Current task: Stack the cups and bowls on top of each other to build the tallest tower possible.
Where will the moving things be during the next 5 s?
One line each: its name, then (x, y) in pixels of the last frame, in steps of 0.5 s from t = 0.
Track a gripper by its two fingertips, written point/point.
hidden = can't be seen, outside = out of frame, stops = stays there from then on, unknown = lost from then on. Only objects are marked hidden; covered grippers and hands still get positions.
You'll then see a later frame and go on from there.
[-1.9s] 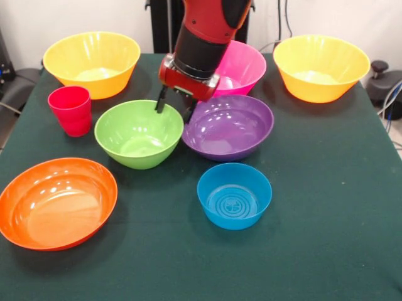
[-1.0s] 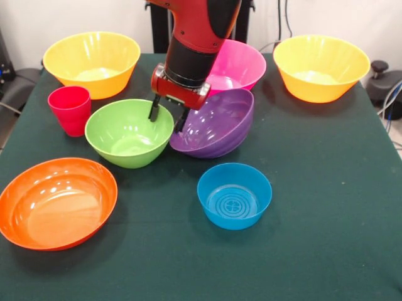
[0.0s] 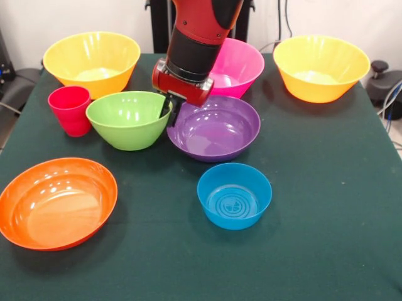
green bowl: (129, 119) (131, 113) (132, 95) (131, 90) (145, 102) (187, 120) (219, 152) (235, 179) (238, 186) (240, 189) (241, 191)
small blue bowl: (234, 196) (234, 196) (234, 196) (234, 196) (234, 196) (234, 196) (234, 197) (233, 201) (235, 206) (237, 210) (237, 211)
gripper: (168, 124)/(168, 124) (168, 121)/(168, 121) (170, 102)/(170, 102) (166, 98)/(166, 98) (184, 112)/(184, 112) (231, 129)/(231, 129) (268, 164)/(268, 164) (285, 202)/(285, 202) (283, 210)/(283, 210) stops

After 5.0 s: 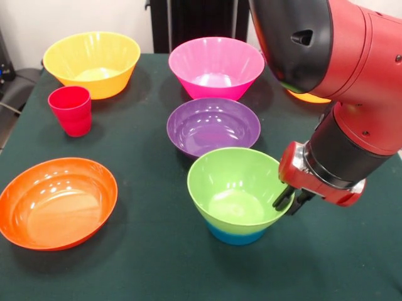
gripper: (285, 212)/(285, 212) (287, 213)/(287, 213) (300, 221)/(275, 211) (299, 222)/(275, 212) (305, 222)/(280, 212) (332, 195)/(305, 184) (348, 163)/(317, 150) (329, 138)/(299, 123) (276, 111)/(250, 97) (245, 92)/(223, 79) (239, 101)/(218, 91)

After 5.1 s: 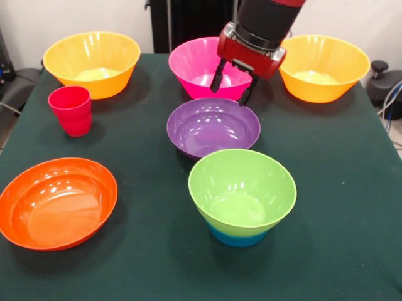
shallow purple bowl: (214, 130) (214, 130) (214, 130) (212, 129) (210, 125) (210, 125) (210, 125) (209, 125) (208, 125) stops
gripper: (240, 104)/(219, 93) (246, 107)/(226, 97) (260, 110)/(240, 101) (260, 124)/(241, 115) (261, 138)/(241, 129) (256, 146)/(236, 137) (258, 147)/(238, 137) (256, 142)/(242, 136) (248, 139)/(248, 139) (245, 140)/(245, 140) (241, 140)/(240, 140)

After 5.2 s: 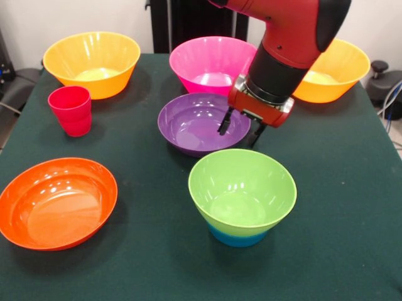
shallow purple bowl: (204, 125) (204, 125) (204, 125) (204, 125) (204, 125) (204, 125) (204, 125) (199, 124) (197, 124) (196, 124) (193, 125)
gripper: (241, 143)/(234, 139) (243, 146)/(223, 136) (243, 146)/(223, 136) (243, 147)/(222, 137) (243, 147)/(222, 137) (242, 148)/(223, 138) (241, 149)/(222, 140) (236, 147)/(228, 142) (232, 144)/(232, 144) (232, 140)/(232, 140) (234, 137)/(234, 137)

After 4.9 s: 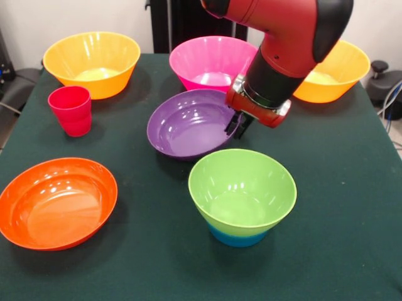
shallow purple bowl: (194, 125) (173, 133) (127, 129) (84, 112) (76, 87) (94, 70) (130, 91) (186, 126) (243, 146) (273, 158) (290, 170)
gripper: (233, 136)/(233, 136) (220, 148)/(220, 148) (173, 147)/(173, 147) (122, 128)/(122, 128) (122, 105)/(122, 105) (143, 90)/(143, 90) (181, 112)/(181, 112) (245, 149)/(245, 149) (301, 165)/(301, 165) (334, 168)/(334, 168) (345, 187)/(345, 187)

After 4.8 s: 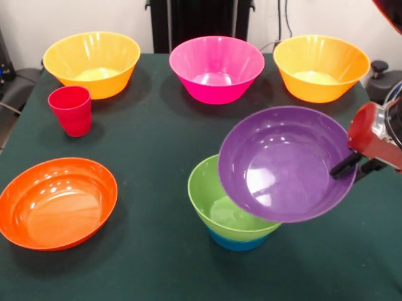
shallow purple bowl: (288, 164) (293, 177) (289, 179) (280, 179) (269, 181) (260, 186) (242, 184) (231, 178) (233, 182) (235, 186) (236, 188)
gripper: (343, 179)/(343, 179) (347, 197)/(347, 197) (342, 200)/(342, 200) (333, 199)/(333, 199) (322, 206)/(322, 206) (312, 209)/(312, 209) (296, 207)/(296, 207) (284, 200)/(284, 200) (284, 203)/(284, 203) (289, 207)/(289, 207) (287, 209)/(287, 209)

